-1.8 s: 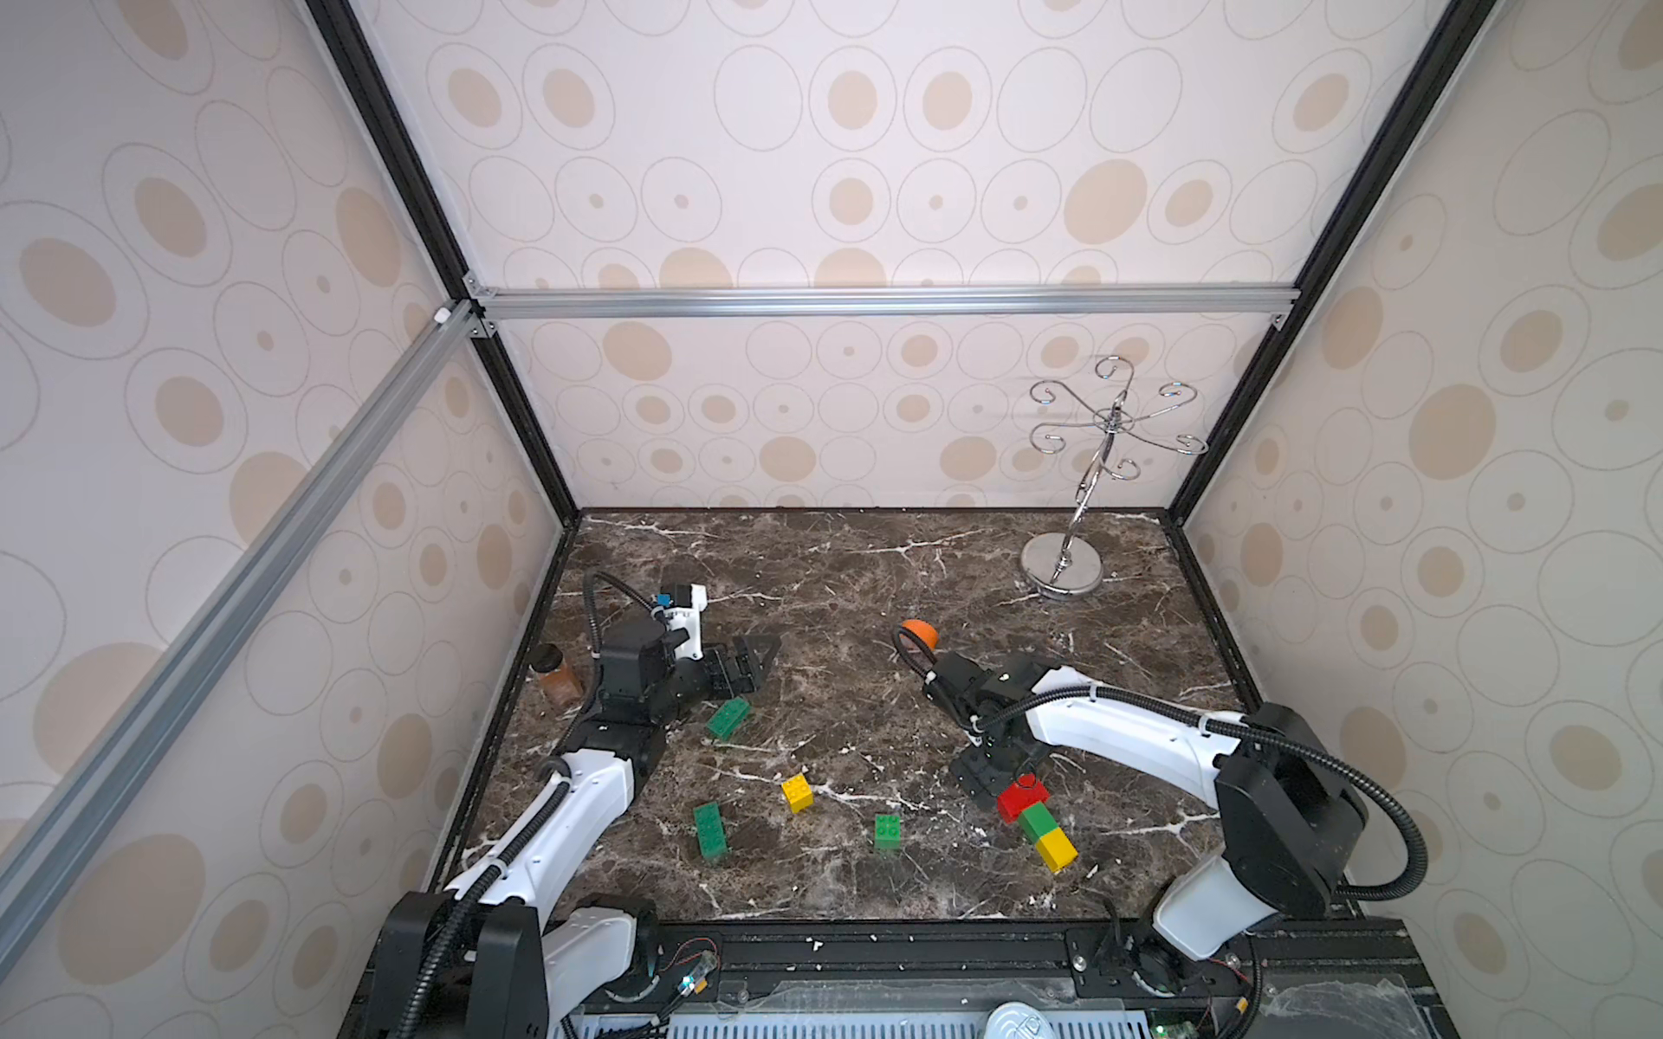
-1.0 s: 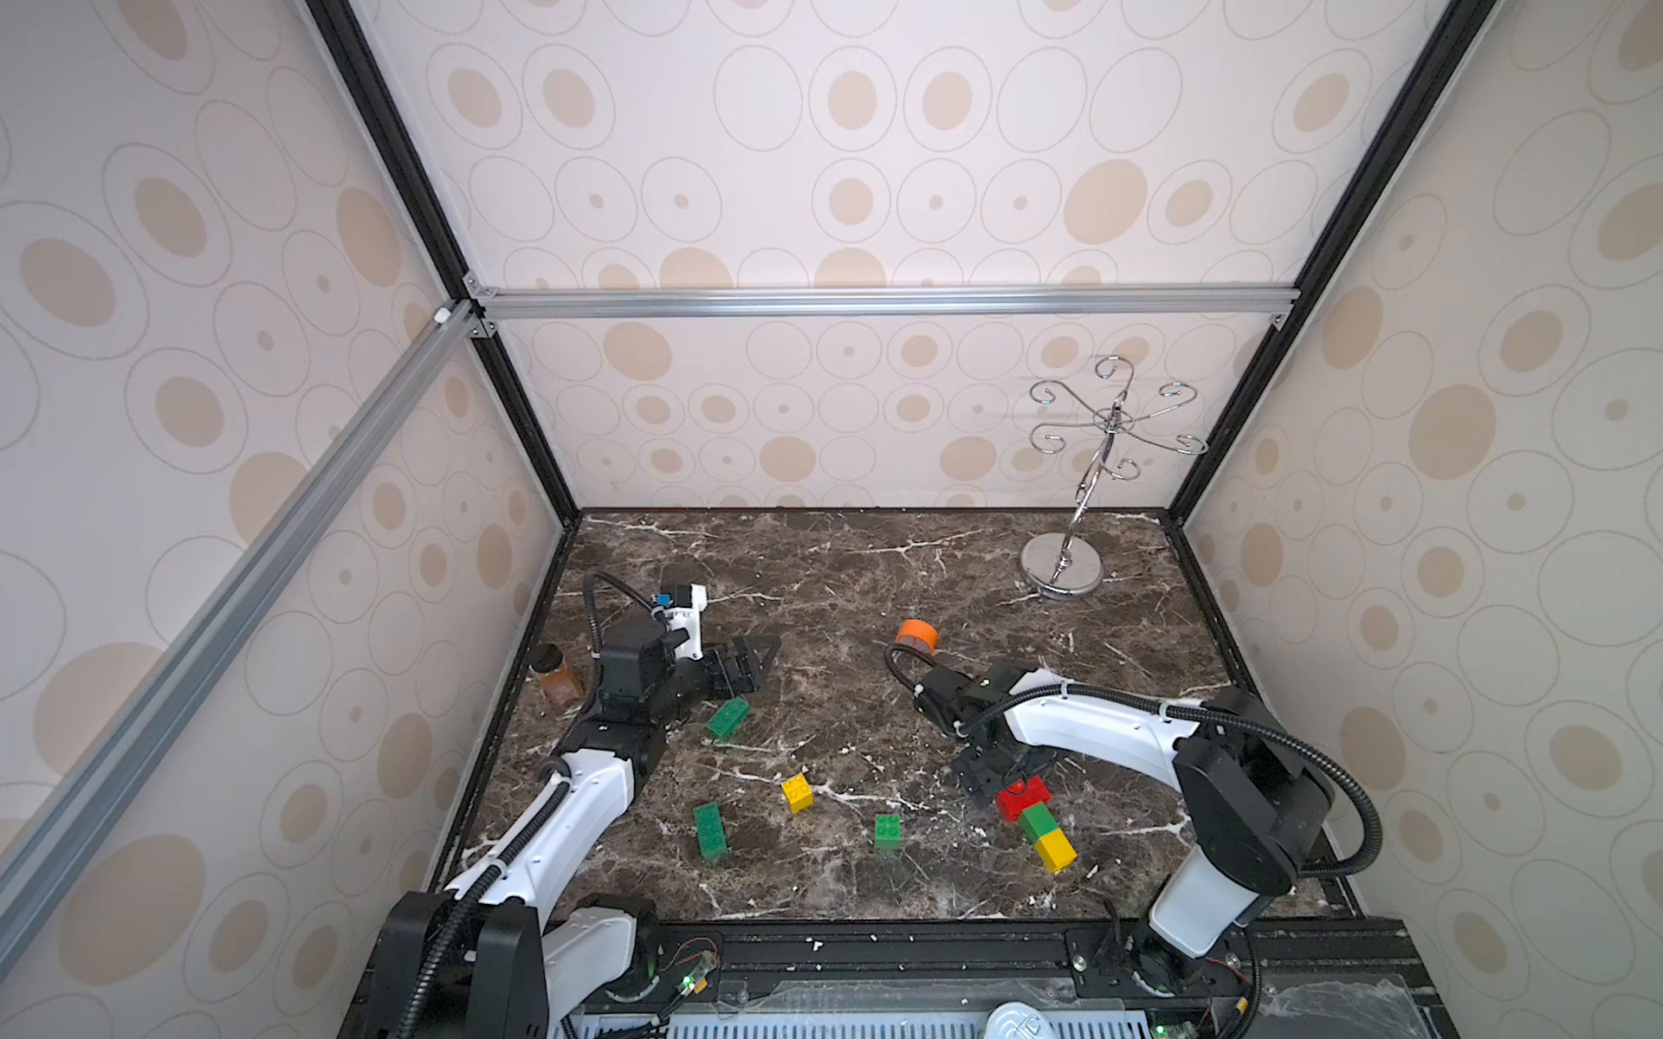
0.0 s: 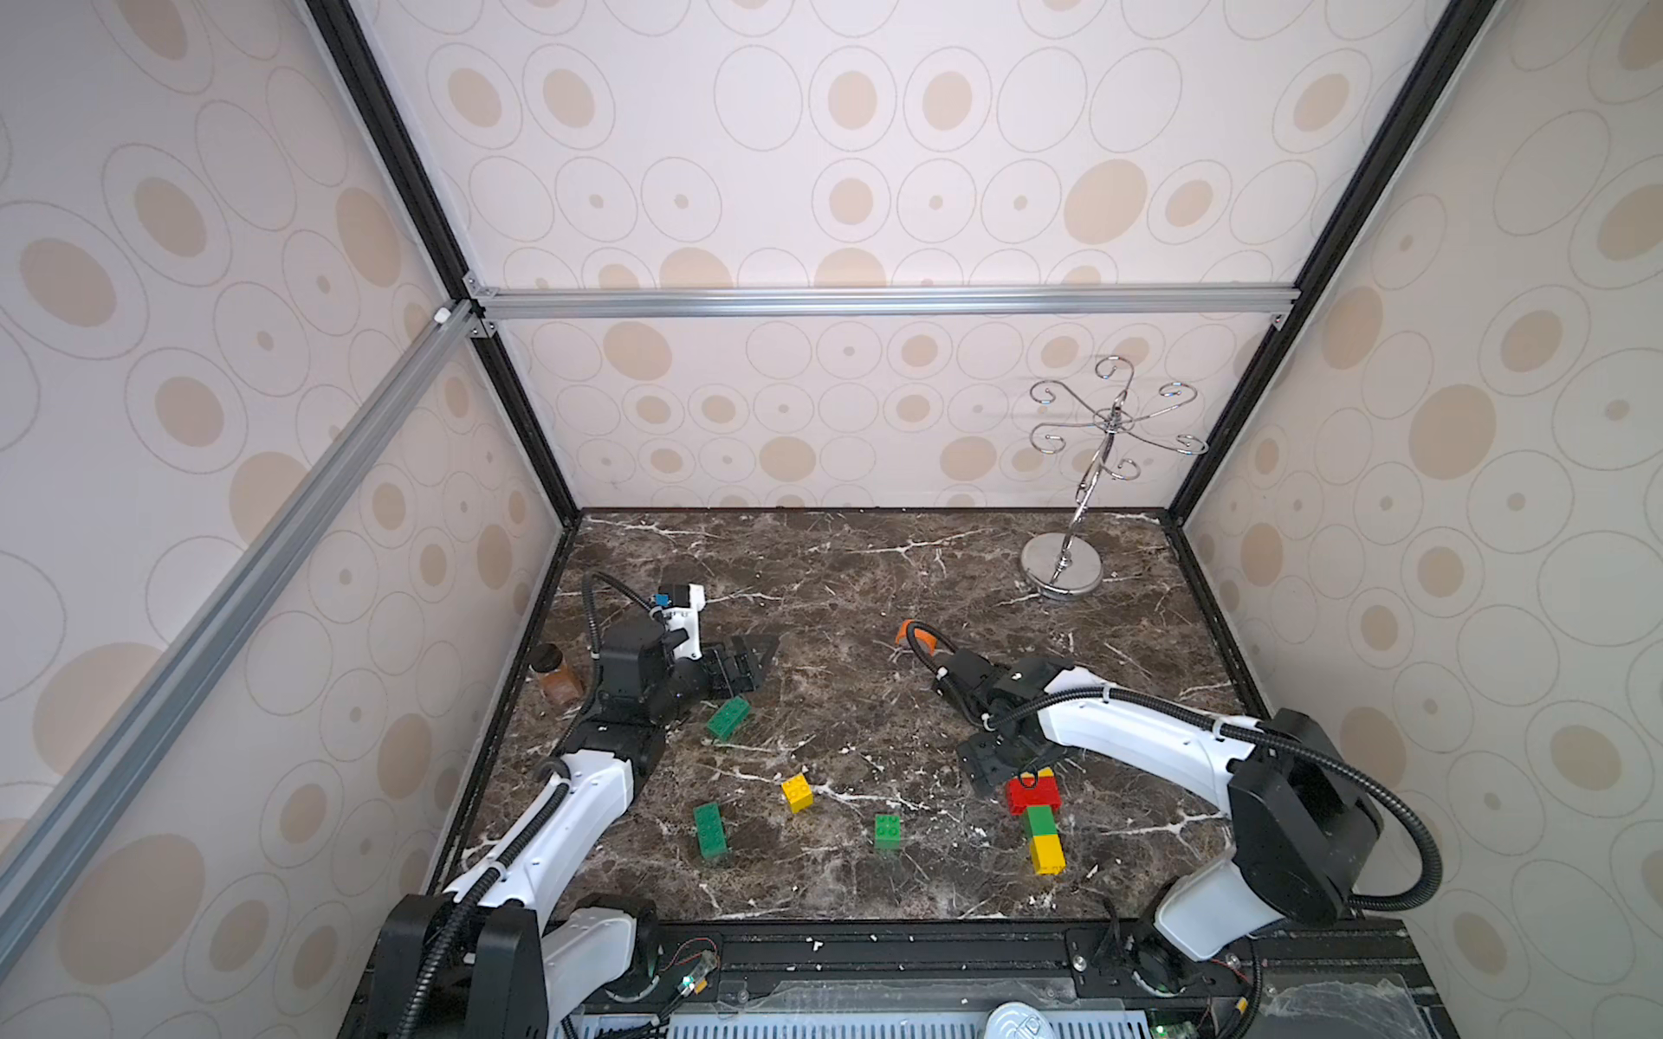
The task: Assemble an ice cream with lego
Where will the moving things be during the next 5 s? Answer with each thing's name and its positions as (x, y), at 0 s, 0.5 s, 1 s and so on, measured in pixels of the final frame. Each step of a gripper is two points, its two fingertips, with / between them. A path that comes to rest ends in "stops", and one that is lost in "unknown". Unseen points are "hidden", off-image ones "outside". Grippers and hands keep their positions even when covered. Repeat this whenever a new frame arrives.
small green lego brick: (886, 831) (886, 831) (886, 831) (886, 831) hidden (885, 820) (882, 791) (878, 761) stops
robot's left gripper: (725, 646)/(775, 639) (715, 665)/(769, 656) (713, 674)/(767, 664) (712, 672)/(767, 664) (711, 672)/(766, 664) (709, 674)/(765, 666) (706, 674)/(762, 666) (704, 684)/(761, 674) (742, 735)/(801, 717) (769, 780)/(826, 761) (769, 804)/(811, 784)
robot's right gripper: (988, 776)/(1050, 749) (947, 760)/(1009, 746) (877, 810)/(926, 804) (860, 819)/(899, 815) (867, 831)/(895, 827) (872, 800)/(892, 799) (868, 755)/(889, 755) (859, 760)/(909, 760) (891, 730)/(948, 731) (964, 725)/(1022, 729) (976, 733)/(1035, 737)

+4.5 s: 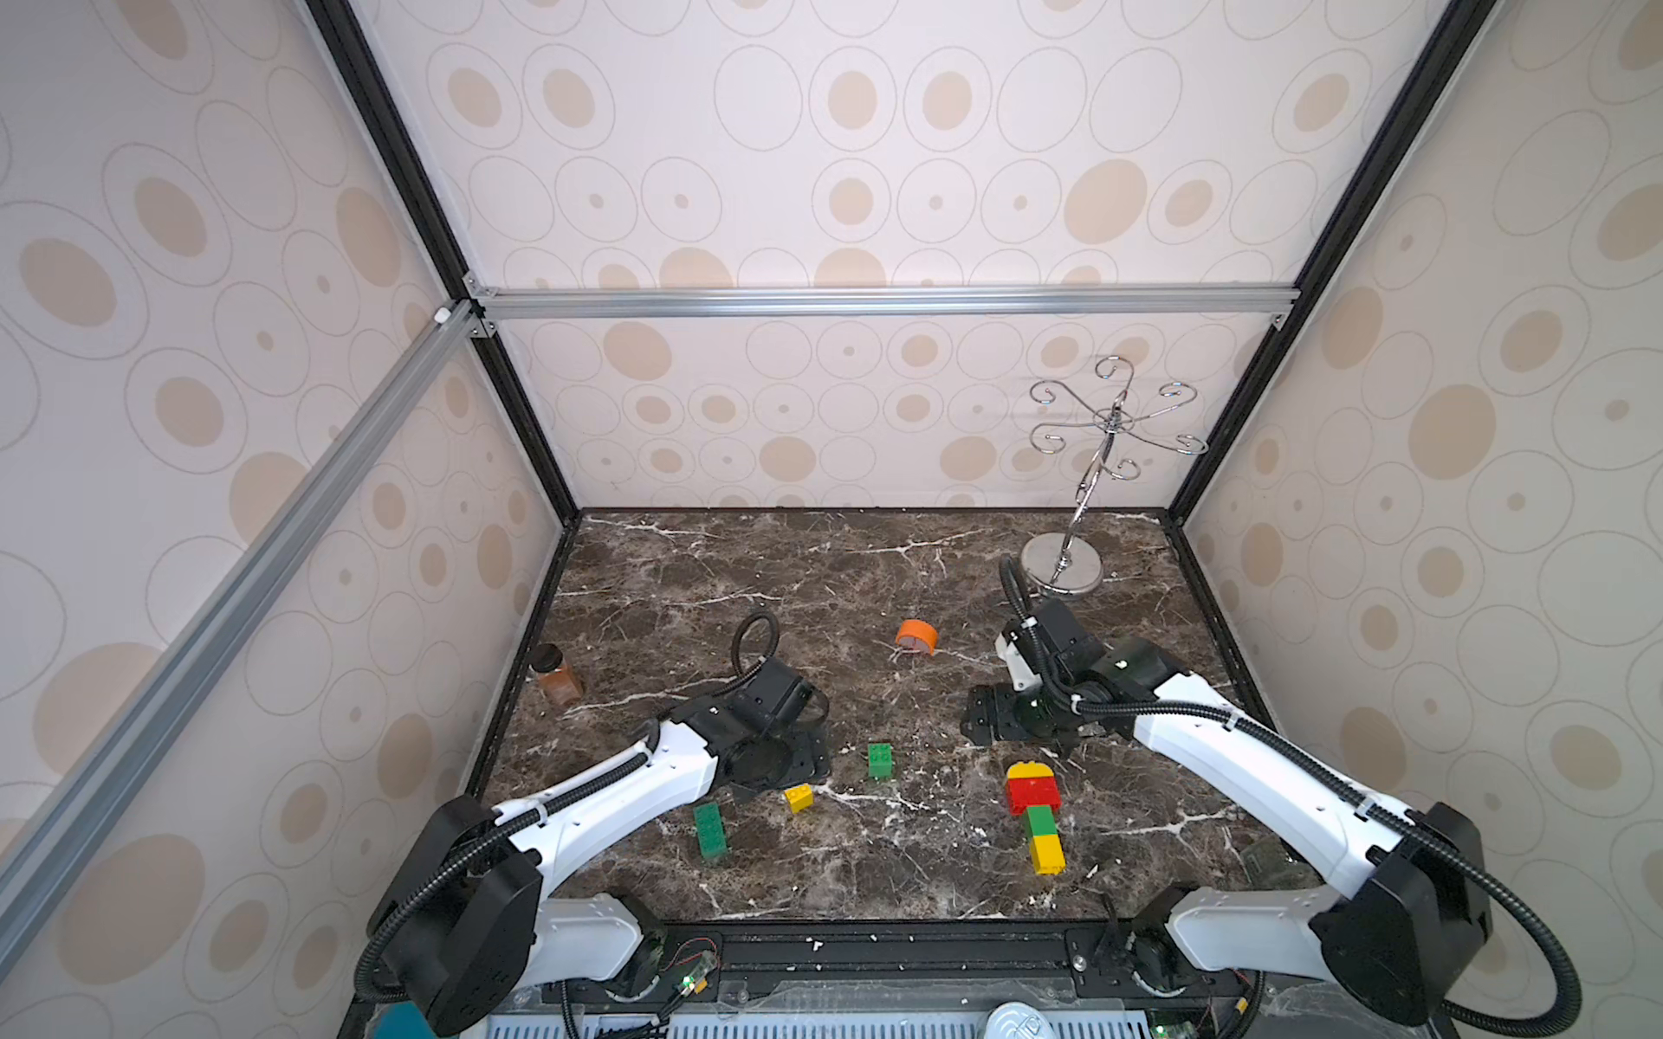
small yellow lego brick: (798, 792) (801, 791) (805, 789) (808, 787) (850, 759) (877, 743) stops
robot's left gripper: (769, 780)/(826, 761) (769, 804)/(811, 784) (781, 799)/(814, 782) (798, 786)/(818, 777) (860, 729)/(882, 725) (868, 741)/(890, 738) stops
robot's right gripper: (964, 725)/(1022, 729) (976, 733)/(1035, 737) (981, 735)/(1040, 740) (988, 741)/(1047, 746) (999, 746)/(1058, 756) stops

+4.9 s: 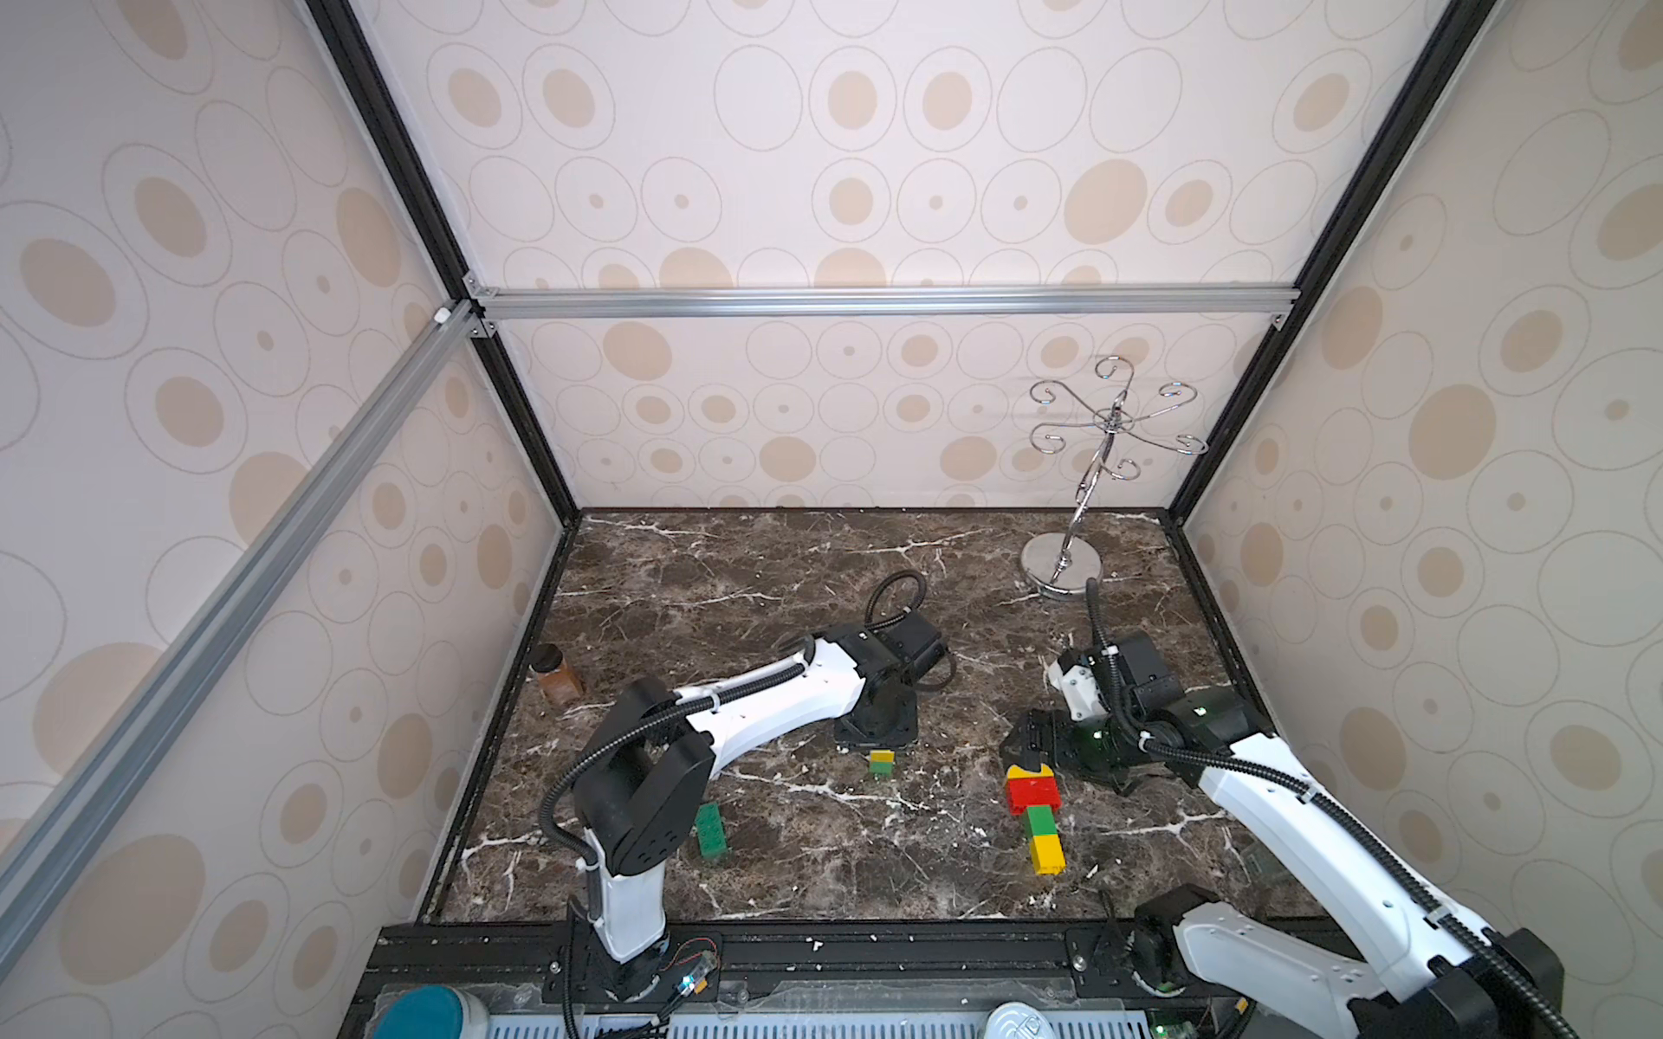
robot's left gripper: (872, 744)/(895, 743) (876, 738)/(898, 740) (873, 735)/(895, 734) (873, 732)/(895, 731) (874, 736)/(896, 734) (868, 739)/(899, 736) (851, 738)/(914, 732) (831, 695)/(903, 683) (728, 731)/(792, 700) (710, 728)/(763, 685) (705, 738)/(755, 695)

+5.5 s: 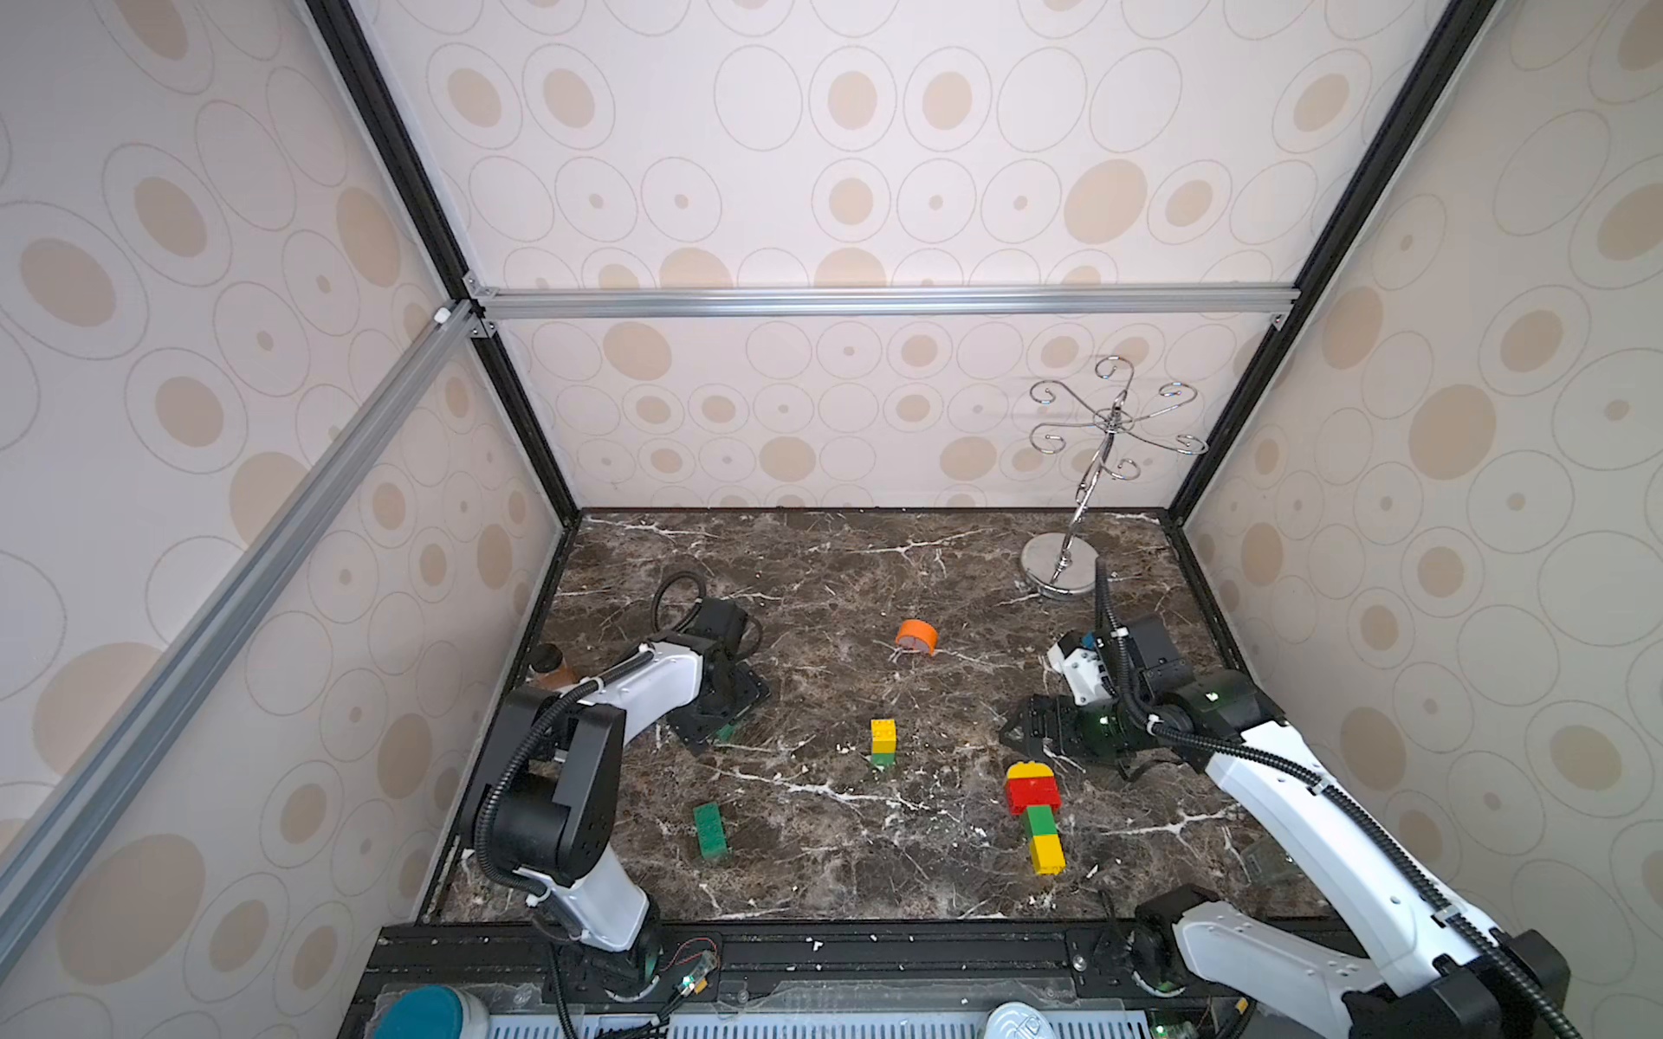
long dark green lego brick: (730, 720) (730, 720) (730, 717) (733, 717) (733, 717) (798, 669) (865, 683) (886, 713) stops
robot's left gripper: (706, 740)/(753, 701) (710, 736)/(753, 696) (710, 732)/(748, 698) (708, 731)/(744, 700) (712, 727)/(747, 702) (780, 662)/(823, 648) (854, 687)/(902, 684) (864, 713)/(911, 712) stops

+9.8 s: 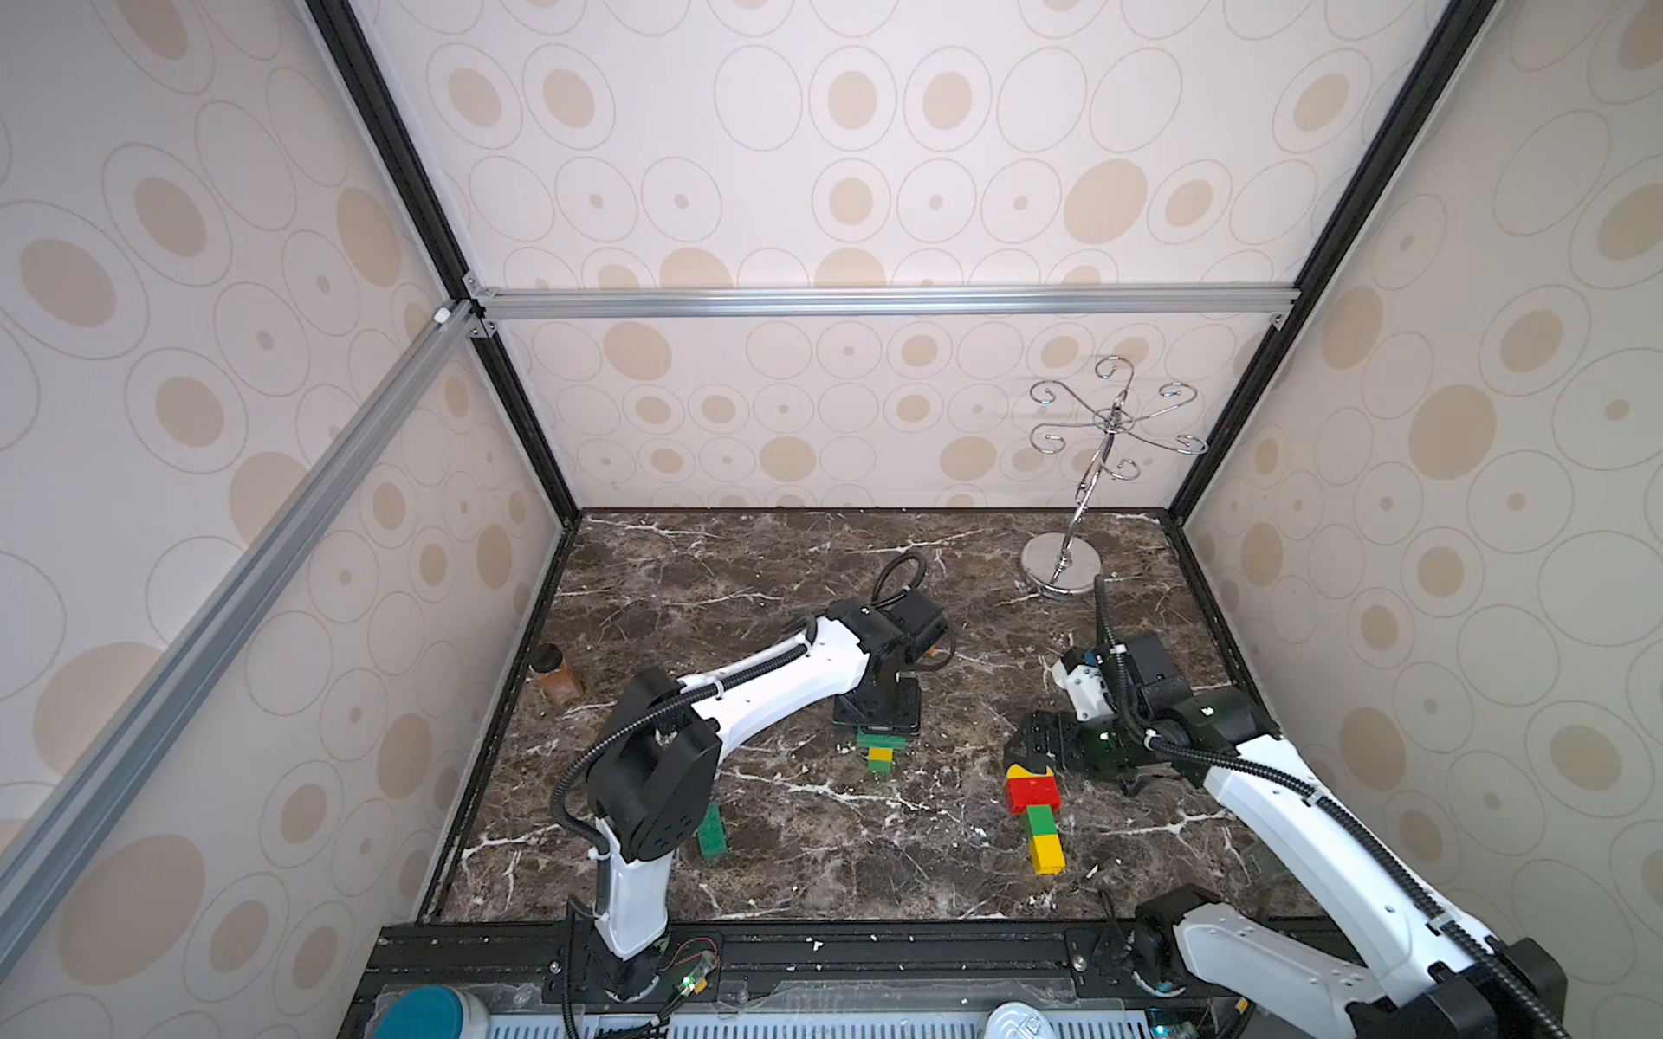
robot's left gripper: (863, 735)/(908, 737) (863, 736)/(909, 738) (864, 735)/(910, 737) (866, 735)/(914, 737) (863, 741)/(923, 744) (852, 714)/(925, 716) (726, 755)/(800, 733) (681, 834)/(752, 802) (697, 852)/(763, 817) (723, 846)/(783, 806) (720, 808)/(787, 777)

